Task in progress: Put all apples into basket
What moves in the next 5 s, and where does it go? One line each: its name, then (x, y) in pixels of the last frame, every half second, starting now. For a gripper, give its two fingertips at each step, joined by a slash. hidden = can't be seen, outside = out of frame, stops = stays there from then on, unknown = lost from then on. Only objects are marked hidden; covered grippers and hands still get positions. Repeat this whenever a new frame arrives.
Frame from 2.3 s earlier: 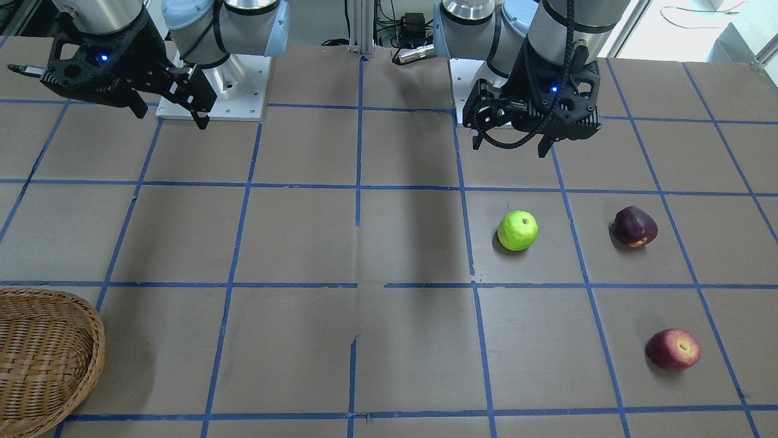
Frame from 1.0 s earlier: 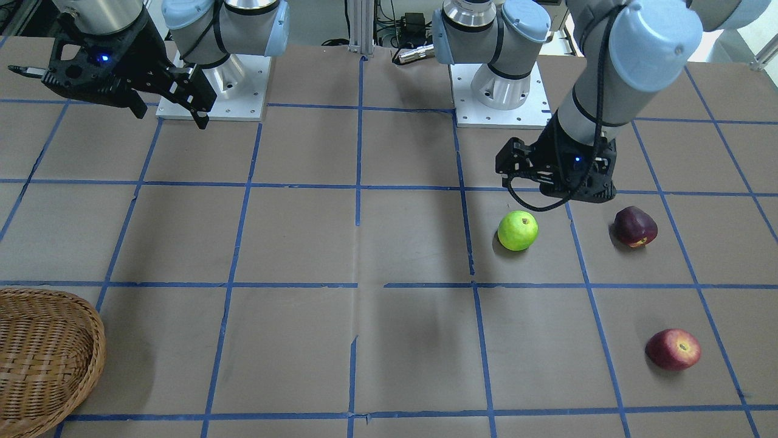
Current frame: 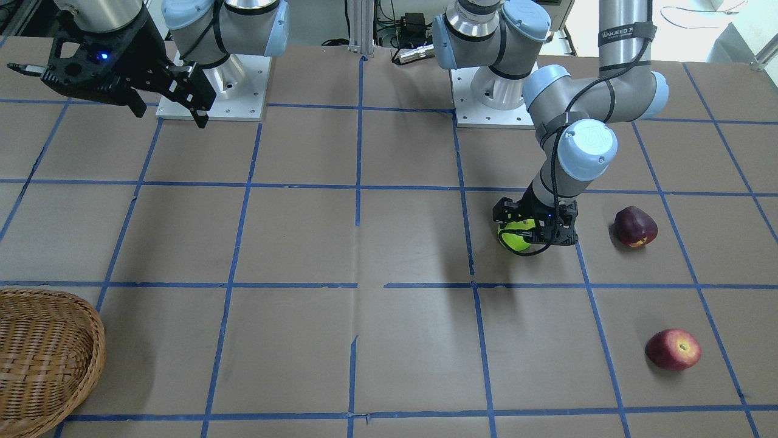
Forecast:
green apple: (518, 230) (516, 238) (491, 248) (417, 264) (396, 270) (374, 276) (360, 280) stops
robot's left gripper: (543, 227)/(503, 224) (537, 233)/(502, 232) (516, 239)/(483, 247) (416, 249)/(385, 268) (374, 261)/(342, 287) (425, 246)/(384, 269) (587, 231)/(536, 237) (678, 217)/(629, 215) (668, 221)/(626, 218) (652, 226)/(614, 223) (649, 233)/(612, 230)
robot's right gripper: (203, 124)/(146, 113) (203, 124)/(146, 114) (203, 124)/(145, 114) (203, 126)/(146, 115) (203, 127)/(146, 117) (211, 143)/(156, 133) (252, 200)/(200, 193) (320, 233)/(271, 226) (354, 254)/(308, 250) (371, 269)/(326, 267) (379, 282)/(335, 280)

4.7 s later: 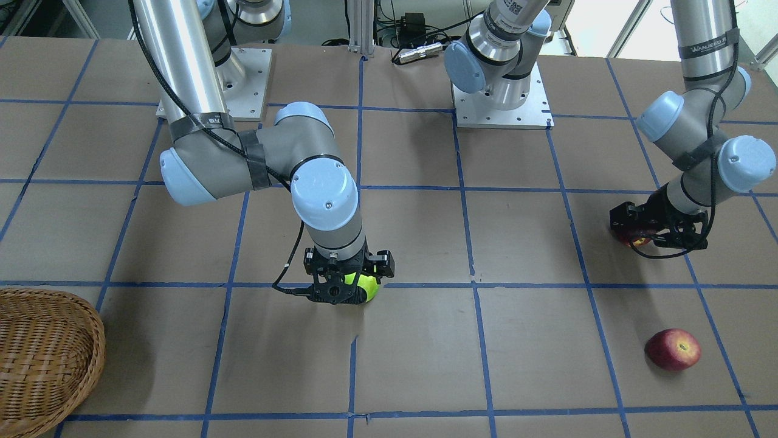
green apple: (360, 280) (360, 280) (334, 294) hidden hidden hidden hidden hidden hidden hidden hidden
dark purple apple: (635, 226) (635, 226) (611, 236) (545, 246) (466, 257) (386, 267) (355, 271) stops
robot's left gripper: (651, 229)/(613, 226) (646, 233)/(614, 231) (630, 239)/(597, 242) (533, 240)/(501, 254) (410, 254)/(379, 269) (374, 262)/(343, 279) (417, 266)/(378, 285) (566, 286)/(521, 295) (686, 324)/(634, 318) (709, 351)/(659, 336) (694, 356)/(647, 340)
robot's right gripper: (375, 277)/(330, 274) (378, 284)/(335, 281) (365, 292)/(326, 288) (219, 312)/(171, 304) (44, 332)/outside outside outside (30, 341)/outside (238, 305)/(181, 331) (352, 262)/(311, 291) (372, 246)/(336, 275)

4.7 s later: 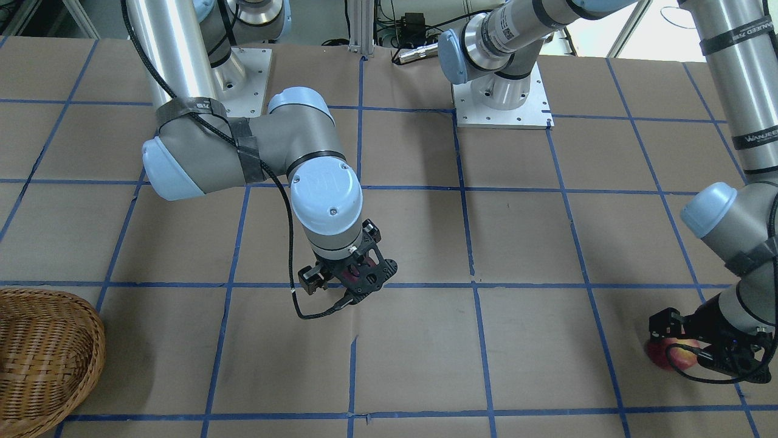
dark purple apple: (355, 271) (355, 271) (355, 271) (332, 285) (253, 300) (78, 319) (38, 338) (5, 357) (2, 380) (1, 392) (1, 392)
red apple: (672, 349) (672, 349) (672, 349) (608, 304) (524, 271) (411, 265) (381, 273) (357, 279) stops
robot's left gripper: (703, 354)/(654, 338) (689, 356)/(643, 341) (680, 348)/(643, 339) (641, 301)/(606, 301) (542, 267)/(509, 275) (409, 254)/(378, 268) (372, 261)/(341, 275) (385, 254)/(343, 270) (456, 204)/(405, 209) (521, 151)/(467, 149) (543, 140)/(488, 141)
robot's right gripper: (361, 253)/(323, 282) (374, 246)/(339, 275) (374, 259)/(341, 287) (367, 273)/(340, 296) (290, 298)/(253, 318) (90, 329)/(38, 339) (19, 361)/outside (15, 362)/outside (30, 344)/outside (146, 320)/(84, 332) (277, 304)/(221, 307)

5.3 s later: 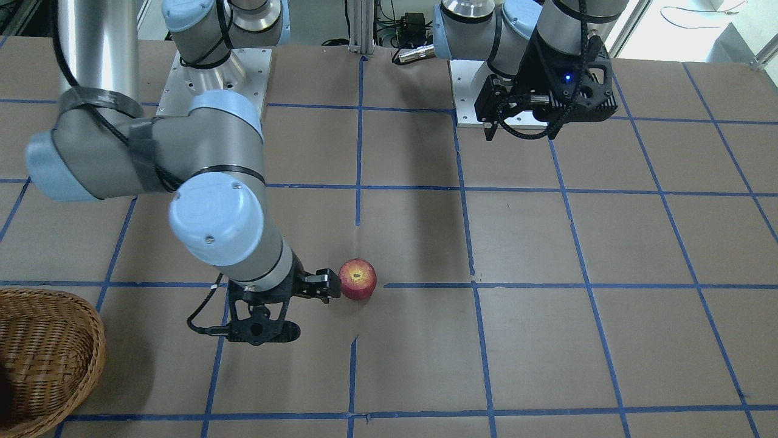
red apple: (357, 279) (357, 279) (357, 279) (350, 281) (304, 294) (248, 308) (140, 321) (32, 335) (30, 344) (34, 350) (24, 350)
robot's right gripper: (320, 297)/(268, 297) (361, 290)/(315, 286) (373, 278)/(329, 275) (376, 278)/(335, 275) (372, 284)/(335, 280) (268, 307)/(227, 296) (114, 312)/(63, 305) (53, 331)/(1, 327) (55, 347)/(5, 343) (54, 341)/outside (52, 305)/outside

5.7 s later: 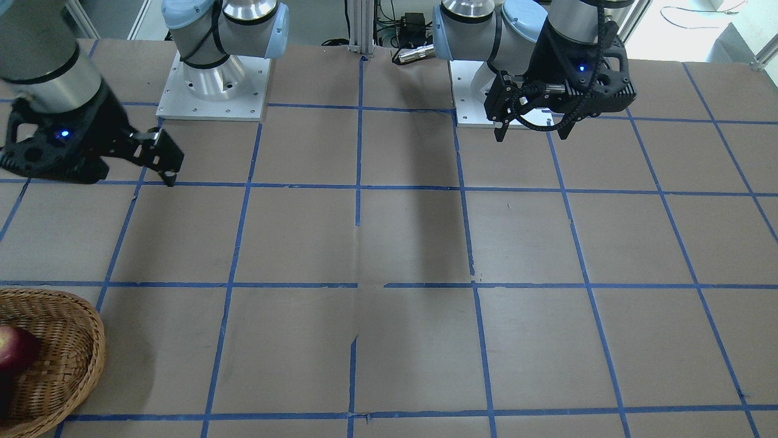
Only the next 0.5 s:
robot's right gripper: (169, 184)/(107, 177) (224, 145)/(166, 140)

